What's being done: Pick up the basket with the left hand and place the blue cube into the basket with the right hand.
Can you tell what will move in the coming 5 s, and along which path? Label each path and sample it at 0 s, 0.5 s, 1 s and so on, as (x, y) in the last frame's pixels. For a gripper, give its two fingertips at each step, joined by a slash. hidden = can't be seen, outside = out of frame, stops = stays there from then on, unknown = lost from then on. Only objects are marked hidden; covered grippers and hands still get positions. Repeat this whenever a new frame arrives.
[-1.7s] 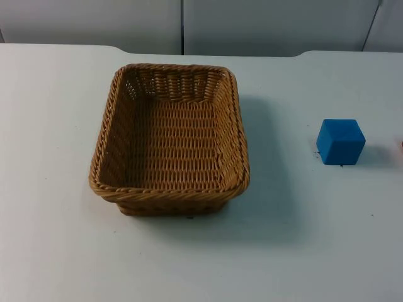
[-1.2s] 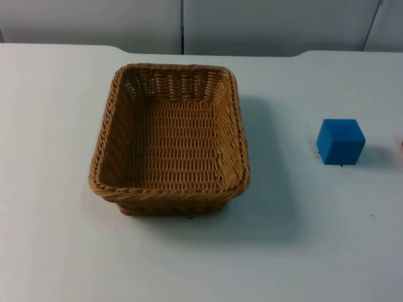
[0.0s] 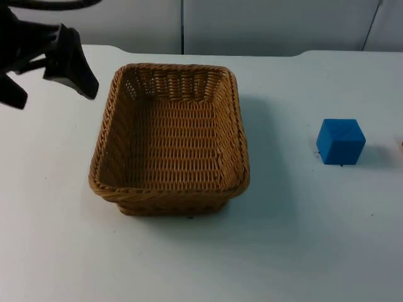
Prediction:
brown wicker basket: (171, 141) (171, 141) (171, 141) (169, 125) (167, 109) (158, 96) (133, 117) (128, 129) (130, 135) stops
robot's left gripper: (31, 101)/(90, 93) (75, 121)/(128, 114) (91, 154)/(139, 147) (109, 161)/(124, 158) (116, 153)/(122, 151) (96, 105)/(104, 102) (47, 128)/(56, 125) (46, 146)/(55, 143) (50, 154)/(59, 150) stops
robot's right gripper: outside outside outside outside outside outside outside outside outside outside (335, 92)/(389, 86)

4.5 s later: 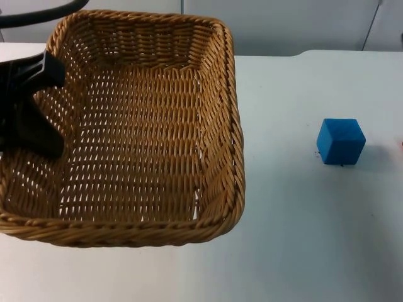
blue cube: (341, 142) (341, 142) (341, 142) (341, 142) (339, 141) (350, 56) (254, 7) (186, 53) (152, 96) (145, 103) (140, 103)
robot's left gripper: (50, 153)/(59, 150) (50, 152)/(58, 148) (50, 151)/(59, 148) (50, 149)/(59, 146) (50, 149)/(59, 145) (49, 147)/(58, 144) (52, 161)/(61, 158) stops
robot's right gripper: outside (335, 92)/(389, 86) (317, 136)/(367, 131) (308, 137)/(357, 138) (317, 146)/(344, 148) (328, 68)/(359, 68) outside (136, 67)/(171, 55) (127, 117)/(159, 103) (122, 117)/(159, 100) (114, 111)/(159, 91)

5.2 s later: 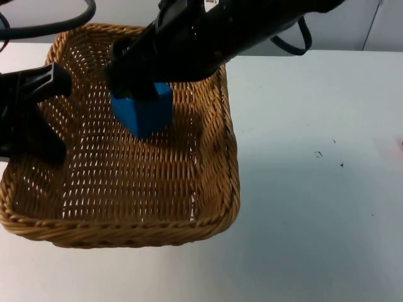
brown wicker basket: (127, 140) (125, 131) (148, 127) (161, 140) (165, 148) (163, 154) stops
blue cube: (140, 103) (139, 94) (156, 96) (167, 111) (171, 121) (170, 128) stops
robot's left gripper: (52, 159)/(61, 156) (55, 151)/(63, 147) (83, 147)/(91, 144) (108, 153)/(115, 150) (108, 171)/(114, 168) (105, 170)/(115, 166) (90, 153)/(129, 138) (64, 15)/(111, 2) outside outside outside
robot's right gripper: (113, 93)/(160, 73) (150, 31)/(202, 11) outside outside outside outside outside outside outside outside outside

